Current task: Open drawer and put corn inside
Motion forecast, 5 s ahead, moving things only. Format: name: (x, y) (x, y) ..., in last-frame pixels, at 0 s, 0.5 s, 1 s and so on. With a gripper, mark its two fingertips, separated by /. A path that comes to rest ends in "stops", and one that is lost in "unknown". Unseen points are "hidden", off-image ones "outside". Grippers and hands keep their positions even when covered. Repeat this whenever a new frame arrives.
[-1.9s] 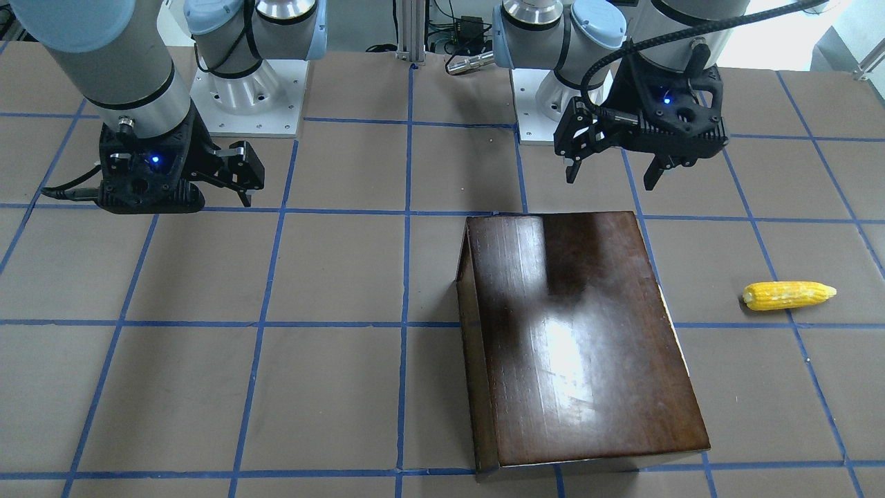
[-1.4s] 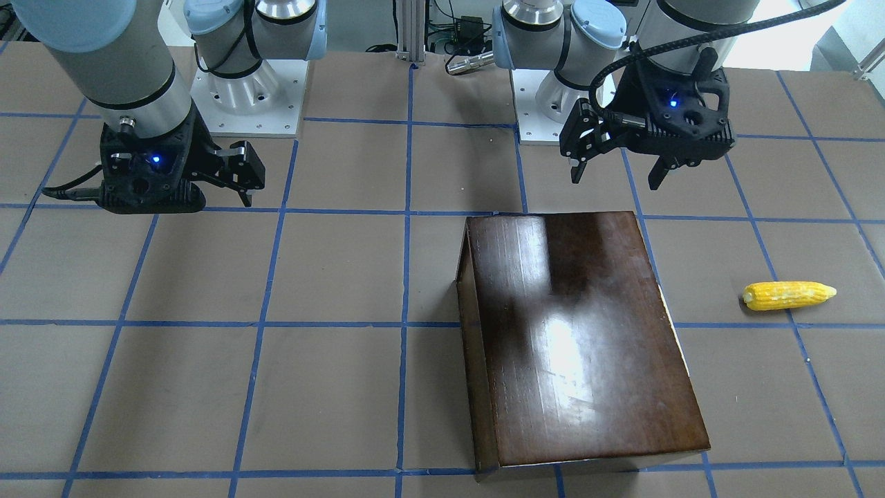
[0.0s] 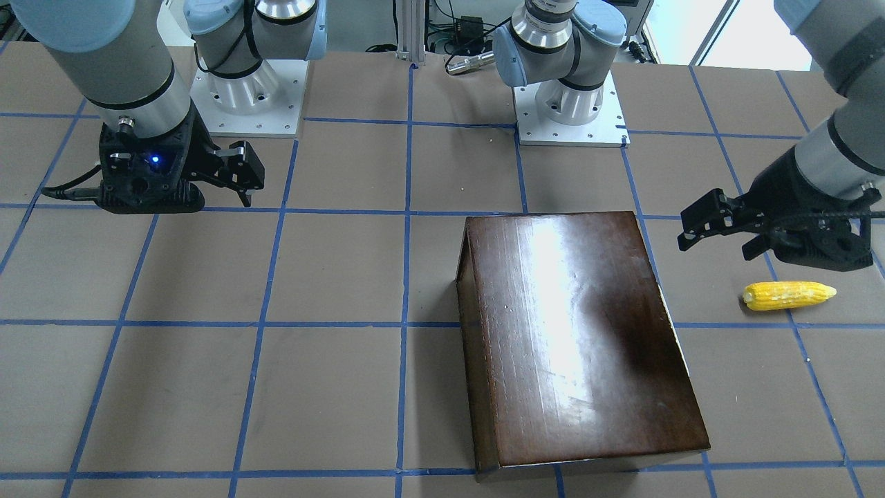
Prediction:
robot's left gripper: (739, 256)/(680, 247) (739, 295)/(690, 283) (726, 317)/(682, 308) (716, 326)/(675, 322) (709, 330)/(670, 326) (703, 332)/(664, 328) (694, 333)/(656, 329) (691, 336)/(654, 330) (691, 336)/(654, 330) (695, 339)/(657, 332) (705, 339)/(667, 333)

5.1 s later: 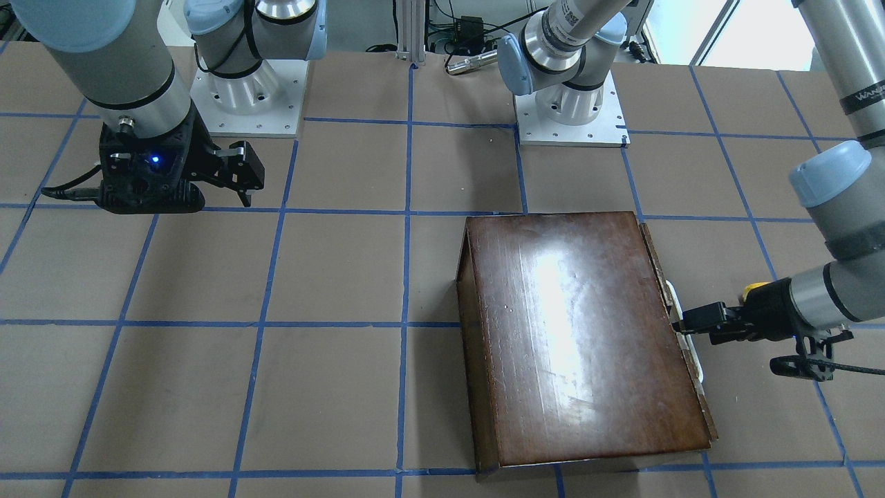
light wooden drawer with dark front: (596, 333) (609, 333) (621, 333) (634, 333) (647, 333) (660, 333) stops
robot's left gripper: (706, 339)/(668, 333) (720, 339)/(680, 334) (733, 337)/(693, 333) (746, 335)/(706, 332) (761, 331)/(723, 329) (772, 328)/(735, 327) (796, 318)/(755, 316) (844, 287)/(791, 272) (849, 265)/(805, 233) (832, 283)/(798, 243) (806, 301)/(782, 258)

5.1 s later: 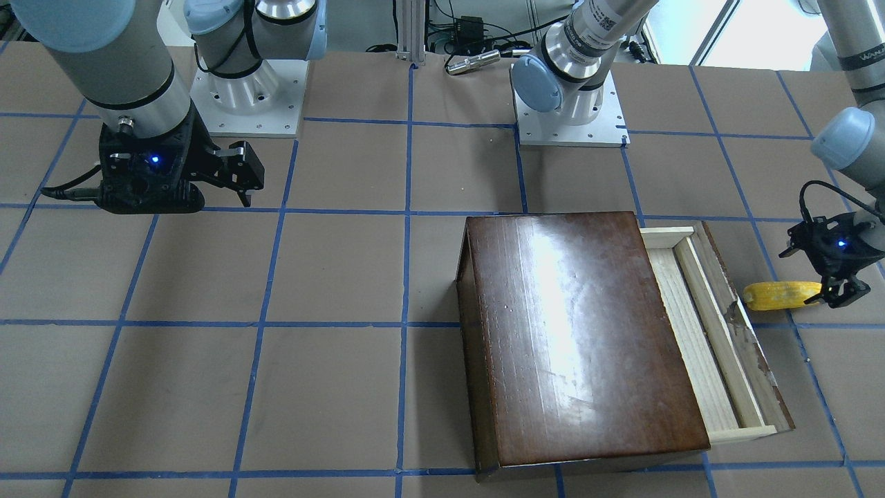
yellow corn cob: (788, 295) (788, 296) (788, 297) (791, 297) (796, 297) (800, 284) (804, 262) (788, 262) (765, 272) (742, 281) (720, 273)
robot's left gripper: (804, 303)/(781, 261) (791, 312)/(771, 270) (787, 319)/(768, 279) (778, 313)/(769, 295) (785, 309)/(778, 297) (806, 293)/(799, 280) (800, 276)/(792, 262) (755, 272)/(747, 257) (723, 286)/(712, 271) (740, 292)/(721, 281) (724, 288)/(705, 285)

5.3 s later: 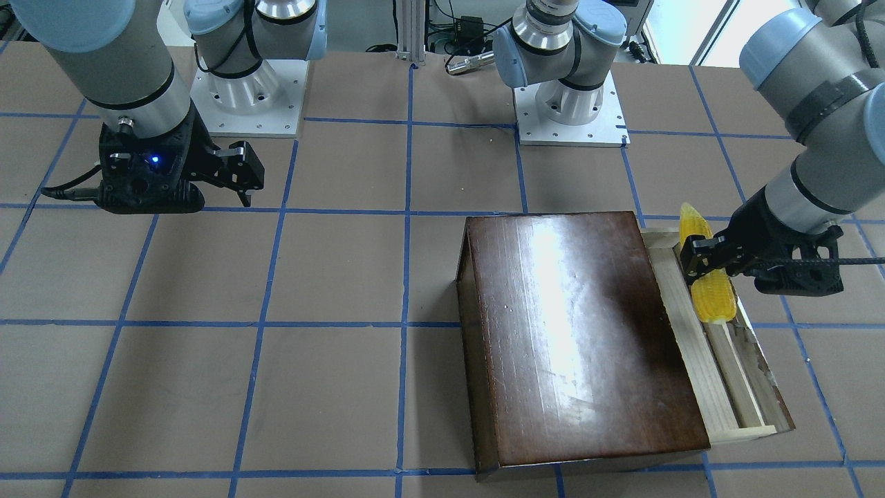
yellow corn cob: (705, 267) (717, 277) (726, 288) (735, 300) (683, 326) hidden hidden hidden hidden (646, 322) (646, 322)
robot's left gripper: (702, 282)/(685, 281) (710, 288)/(694, 288) (739, 317)/(722, 318) (737, 322)/(719, 323) (756, 318)/(707, 320) (766, 306)/(708, 309) (743, 277)/(679, 276) (653, 234)/(586, 227) (624, 189)/(557, 180) (631, 189)/(565, 182) (638, 188)/(571, 181)

